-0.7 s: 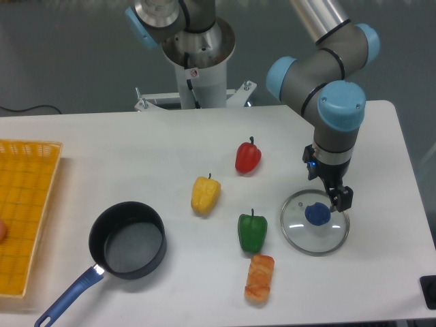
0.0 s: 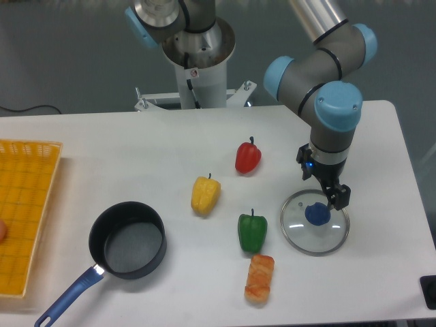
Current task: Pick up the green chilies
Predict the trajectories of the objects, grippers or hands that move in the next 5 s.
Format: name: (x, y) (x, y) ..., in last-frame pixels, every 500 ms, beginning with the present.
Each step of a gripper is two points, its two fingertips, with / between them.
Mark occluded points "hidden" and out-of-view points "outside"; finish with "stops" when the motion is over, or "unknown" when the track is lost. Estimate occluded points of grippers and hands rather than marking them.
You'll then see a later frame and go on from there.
green bell pepper: (252, 233) (252, 233) (252, 233) (252, 233) (252, 233) (252, 233) (252, 233) (255, 234) (259, 234) (269, 228) (277, 219)
gripper: (330, 208)/(308, 179) (322, 206)/(290, 186) (306, 214)/(269, 202) (283, 218)/(246, 211) (277, 227)/(241, 220) (274, 230)/(238, 223) (271, 233)/(236, 226) (267, 236)/(240, 231) (267, 236)/(247, 233) (279, 231)/(260, 224) (286, 224)/(269, 212)

